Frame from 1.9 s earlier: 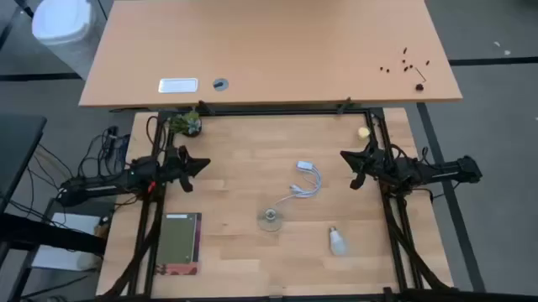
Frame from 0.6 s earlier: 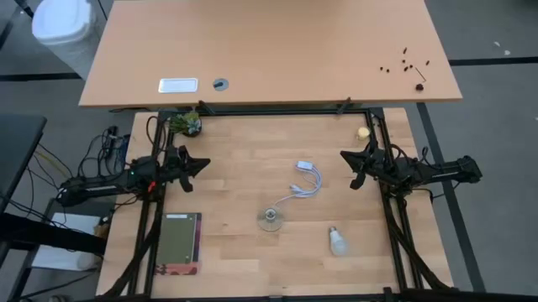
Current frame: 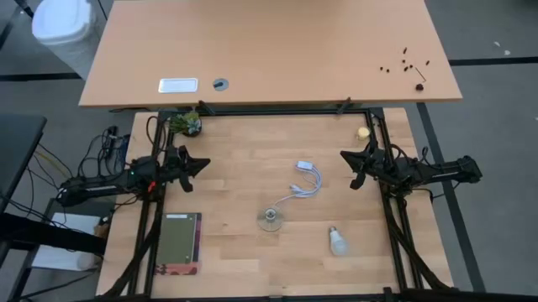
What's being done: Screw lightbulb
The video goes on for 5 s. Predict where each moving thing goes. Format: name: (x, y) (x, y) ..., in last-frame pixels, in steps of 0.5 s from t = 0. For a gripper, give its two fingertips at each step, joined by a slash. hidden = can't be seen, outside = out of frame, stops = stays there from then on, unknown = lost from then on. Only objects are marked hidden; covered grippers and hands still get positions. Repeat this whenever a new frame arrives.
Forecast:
robot's left gripper: (211, 161)/(211, 161) (210, 159)/(210, 159) (207, 155)/(207, 156) (211, 177)/(211, 177) (214, 180)/(214, 180) (227, 179)/(227, 179) (245, 175)/(246, 178) (244, 176)/(246, 181) (243, 176)/(245, 181) (245, 181)/(247, 186) (250, 195)/(250, 200)
robot's right gripper: (340, 153)/(340, 152) (340, 153)/(340, 152) (340, 152)/(341, 151) (339, 156)/(339, 155) (333, 189)/(332, 188) (327, 216)/(326, 214) (343, 236)/(342, 229) (347, 244)/(350, 236) (344, 246)/(348, 239) (331, 265)/(336, 258) (335, 266)/(342, 260)

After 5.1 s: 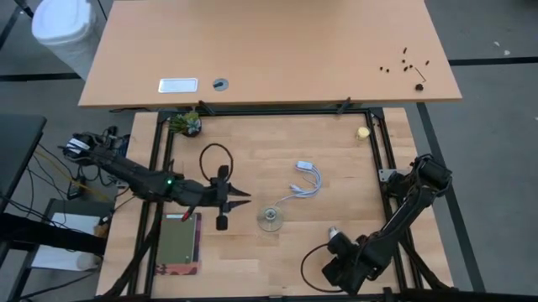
white light bulb: (338, 241) (332, 224) (324, 202) (323, 197) stops
robot's left gripper: (251, 196)/(251, 201) (253, 192)/(253, 197) (260, 200)/(259, 205) (260, 206)/(260, 211) (256, 219)/(255, 224) (253, 208)/(253, 212) (275, 185)/(276, 191) (305, 193)/(307, 201) (320, 195)/(321, 205) (320, 187)/(323, 204) (319, 186)/(323, 205)
robot's right gripper: (337, 264)/(344, 258) (335, 241)/(342, 236) (331, 220)/(336, 213) (335, 216)/(340, 209) (338, 217)/(343, 210) (333, 213)/(336, 202) (330, 206)/(333, 192) (335, 215)/(341, 202) stops

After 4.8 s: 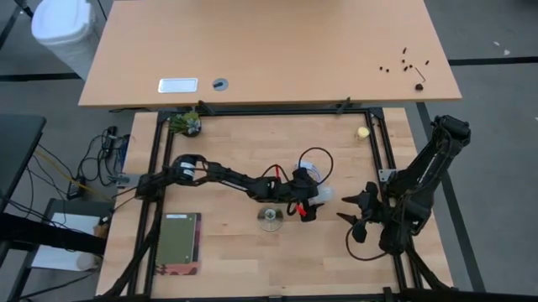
white light bulb: (321, 195) (322, 196) (323, 196) (328, 193) (336, 189) (333, 188) (325, 190) (314, 199) (310, 196) (306, 173) (295, 178)
round lamp socket base: (270, 219) (269, 219) (269, 218) (271, 213) (276, 210) (275, 211) (272, 214) (267, 218) (266, 218) (270, 207) (264, 201)
white coiled cable with switch: (305, 180) (305, 180) (307, 179) (312, 177) (318, 177) hidden hidden hidden hidden hidden (284, 157)
robot's left gripper: (320, 185)/(324, 204) (318, 189)/(321, 206) (317, 192)/(318, 202) (323, 190)/(324, 197) (331, 184)/(332, 193) (324, 182)/(325, 191) (319, 183)/(317, 192) (305, 198)/(302, 206) (306, 196)/(303, 204) (301, 170)/(299, 177) (287, 177)/(284, 184)
robot's right gripper: (337, 213)/(342, 199) (337, 213)/(342, 199) (337, 213)/(342, 199) (337, 213)/(342, 199) (336, 211)/(341, 197) (336, 211)/(342, 197) (340, 205)/(345, 190) (338, 199)/(344, 185) (327, 204)/(332, 192) (325, 197)/(331, 185) (326, 196)/(332, 185)

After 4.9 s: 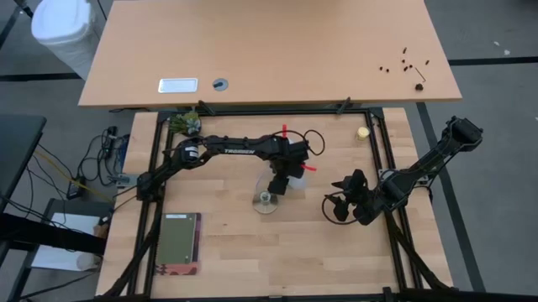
white light bulb: (295, 177) (295, 180) (295, 184) (298, 187) (299, 187) (300, 187) (304, 190) (301, 189) (295, 188) (283, 197) (277, 206)
robot's left gripper: (288, 176)/(286, 183) (288, 178)/(285, 188) (293, 178)/(288, 192) (301, 180)/(296, 194) (303, 182)/(299, 197) (304, 184)/(301, 195) (303, 186)/(300, 198) (299, 185)/(297, 192) (285, 180)/(283, 188) (269, 198)/(267, 207) (268, 197)/(265, 206)
robot's right gripper: (326, 196)/(332, 184) (325, 198)/(332, 186) (325, 198)/(332, 186) (325, 198)/(331, 186) (325, 198)/(331, 187) (325, 199)/(331, 187) (324, 199)/(329, 188) (324, 198)/(330, 186) (322, 197)/(326, 184) (312, 209)/(315, 196) (311, 209)/(314, 195)

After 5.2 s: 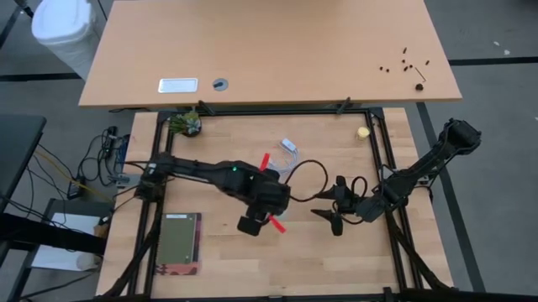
white light bulb: (276, 208) (276, 206) (273, 201) (268, 192) (264, 187) (262, 188) (262, 190) (262, 192) (263, 195) (266, 198) (269, 200)
robot's left gripper: (269, 201)/(266, 211) (272, 205)/(269, 214) (275, 198)/(274, 207) (270, 188)/(271, 197) (263, 184)/(265, 193) (266, 188)/(268, 196) (265, 190)/(267, 198) (263, 191)/(265, 201) (264, 194)/(265, 204) (270, 197)/(271, 207) (271, 197)/(271, 207)
robot's right gripper: (311, 210)/(313, 195) (309, 210)/(311, 196) (290, 208)/(293, 193) (286, 203)/(288, 189) (272, 207)/(273, 192) (267, 208)/(268, 193) (269, 209)/(270, 194) (270, 209)/(271, 194) (271, 210)/(271, 195) (274, 212)/(274, 197) (276, 215)/(276, 201)

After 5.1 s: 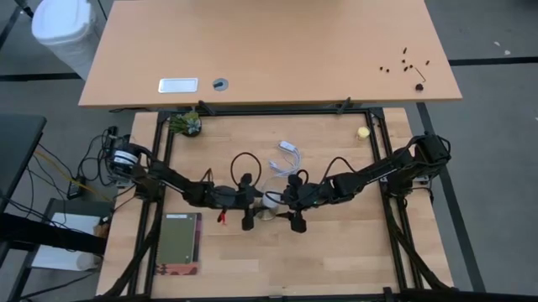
robot's left gripper: (271, 197)/(271, 208) (269, 199)/(269, 212) (274, 196)/(275, 211) (274, 194)/(275, 209) (270, 194)/(270, 209) (271, 193)/(271, 208) (268, 195)/(269, 210) (272, 189)/(272, 210) (269, 188)/(266, 210) (267, 192)/(262, 213) (267, 190)/(261, 211)

